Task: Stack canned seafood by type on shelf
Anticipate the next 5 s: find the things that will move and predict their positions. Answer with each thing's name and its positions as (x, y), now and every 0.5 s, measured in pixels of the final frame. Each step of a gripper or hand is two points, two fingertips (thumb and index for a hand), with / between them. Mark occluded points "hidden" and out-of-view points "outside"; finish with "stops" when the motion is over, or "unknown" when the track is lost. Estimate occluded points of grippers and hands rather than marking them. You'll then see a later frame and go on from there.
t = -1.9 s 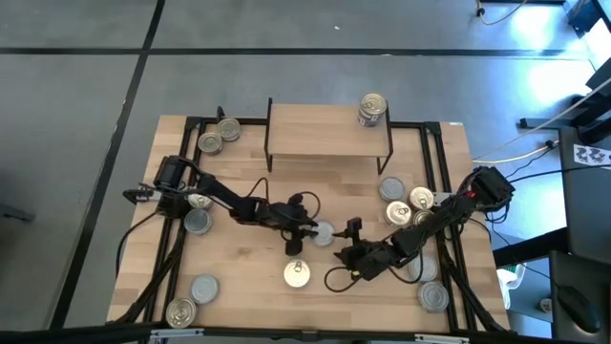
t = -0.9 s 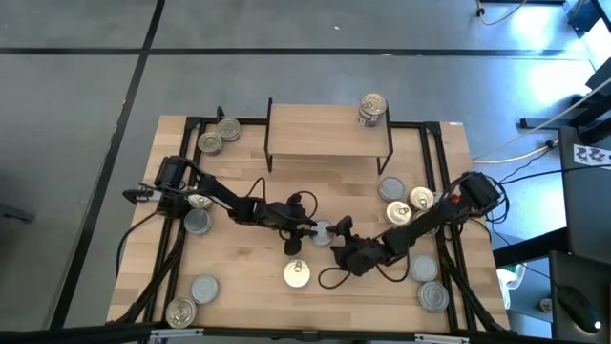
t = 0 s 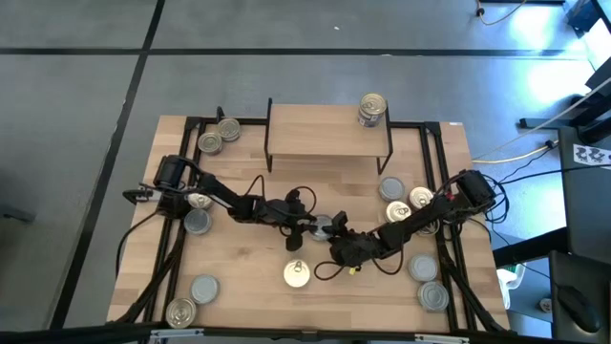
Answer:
silver flat can: (322, 227) (321, 221) (309, 186) (296, 141) (293, 122) (293, 120) (294, 121) (291, 121) (287, 120) stops
robot's left gripper: (316, 223)/(316, 230) (305, 218)/(305, 226) (270, 212)/(271, 219) (263, 208)/(263, 216) (263, 208)/(263, 216) (263, 208)/(263, 216) (262, 208)/(262, 216) (262, 208)/(262, 216) (262, 208)/(262, 216) (262, 208)/(262, 216) (268, 208)/(268, 216)
robot's right gripper: (326, 235)/(324, 227) (325, 231)/(324, 224) (312, 194)/(313, 186) (297, 147)/(299, 139) (294, 127)/(297, 119) (292, 131)/(298, 115) (297, 133)/(306, 117) (297, 136)/(305, 124) (291, 130)/(299, 117) (293, 138)/(300, 124) (308, 222)/(307, 205)

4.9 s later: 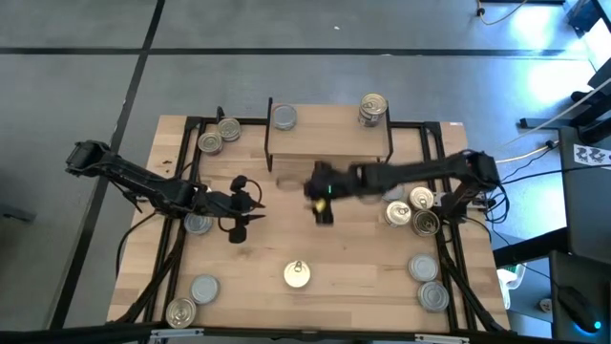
gold pull-tab can: (297, 273) (297, 273) (297, 273) (297, 273) (297, 273) (297, 273) (296, 266) (296, 261) (296, 260) stops
robot's left gripper: (265, 208)/(265, 215) (285, 222)/(286, 230) (301, 240)/(301, 248) (297, 251)/(298, 259) (299, 265)/(299, 273) (291, 265)/(291, 273) (293, 252)/(293, 260) (294, 250)/(294, 258) stops
robot's right gripper: (304, 208)/(304, 191) (332, 248)/(328, 232) (343, 254)/(339, 238) (340, 259)/(336, 242) (332, 261)/(328, 243) (324, 274)/(318, 257) (313, 282)/(305, 266) (308, 275)/(301, 262) (310, 267)/(304, 256) (301, 263)/(295, 252) (299, 259)/(295, 251)

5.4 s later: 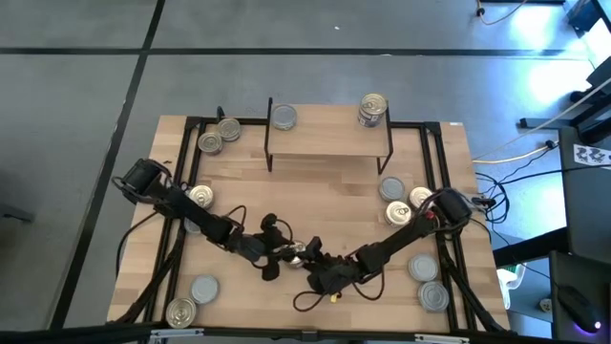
gold pull-tab can: (295, 254) (306, 235) (320, 209) (349, 153) (362, 138) stops
gold pull-tab can: (397, 214) (397, 214) (397, 214) (397, 214) (397, 214) (397, 214) (397, 214) hidden hidden hidden (333, 222)
robot's left gripper: (294, 247)/(294, 255) (286, 237)/(286, 245) (278, 233)/(279, 241) stops
robot's right gripper: (301, 261)/(298, 253) (307, 253)/(304, 244) (326, 219)/(324, 211) (353, 162)/(354, 152) (364, 149)/(365, 138) (365, 154)/(367, 139) (366, 181)/(368, 161) (390, 214)/(392, 202) (390, 217)/(391, 209) (361, 225)/(362, 217) (329, 231)/(330, 223)

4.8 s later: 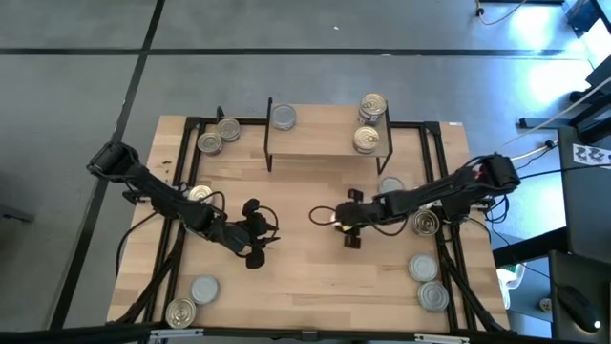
gold pull-tab can: (344, 221) (321, 223) (320, 224) (321, 224) (320, 223) (319, 222) (319, 221) (320, 221) stops
robot's left gripper: (279, 229)/(280, 237) (285, 229)/(286, 237) (303, 222)/(304, 230) (316, 215)/(318, 223) (315, 213)/(316, 224) (316, 212)/(317, 223) (314, 209)/(315, 219) (314, 208)/(315, 218) (314, 208)/(316, 218) (314, 209)/(316, 219) (312, 212)/(313, 223)
robot's right gripper: (340, 229)/(340, 221) (315, 230)/(316, 222) (323, 230)/(322, 221) (339, 232)/(338, 223) (336, 234)/(335, 221) (335, 238)/(332, 222) (325, 234)/(322, 219) (327, 233)/(324, 219) (327, 229)/(324, 217) (324, 226)/(321, 217) (325, 230)/(323, 222)

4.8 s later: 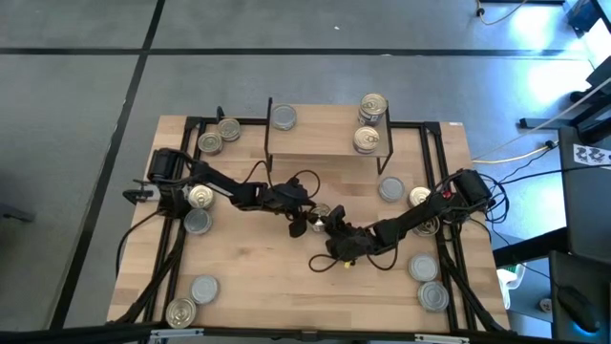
gold pull-tab can: (319, 218) (326, 215) (335, 205) (354, 166) (366, 139) (369, 132) stops
passer-by's hand: outside outside outside outside outside outside outside outside outside (513, 98)/(510, 105) (453, 79)/(454, 87)
robot's left gripper: (315, 209)/(316, 219) (303, 212)/(303, 223) (293, 219)/(294, 230) stops
robot's right gripper: (324, 225)/(321, 217) (329, 229)/(328, 219) (337, 216)/(338, 206) (353, 181)/(357, 171) (368, 146)/(371, 136) (369, 142)/(372, 131) stops

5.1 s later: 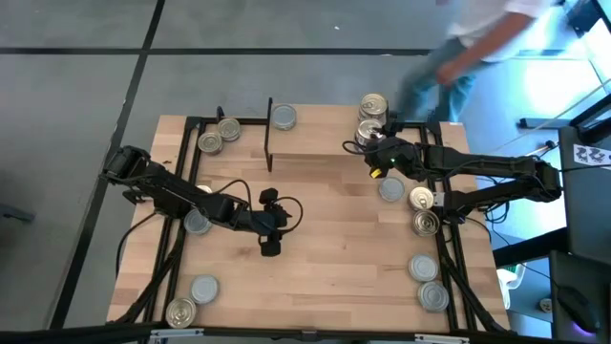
passer-by's hand: (438, 75)/(440, 82) (341, 58)/(345, 66) (256, 32)/(259, 39) (169, 35)/(172, 43) (88, 36)/(94, 43) (37, 39)/(44, 44) outside outside outside outside (12, 11)/(7, 18)
robot's left gripper: (292, 217)/(292, 229) (292, 217)/(292, 229) (292, 217)/(293, 229) (292, 217)/(293, 229) (292, 217)/(293, 229) (296, 220)/(296, 233) (289, 247)/(290, 260) (278, 271)/(278, 283) (284, 275)/(284, 288) (286, 273)/(286, 285) (282, 263)/(284, 280)
robot's right gripper: (368, 146)/(373, 128) (368, 148)/(373, 129) (359, 155)/(364, 136) (352, 140)/(358, 124) (353, 141)/(359, 124) (329, 188)/(332, 169) (329, 228)/(330, 207) (331, 248)/(332, 226) (330, 261)/(330, 241) (324, 260)/(324, 242) (323, 259)/(323, 241)

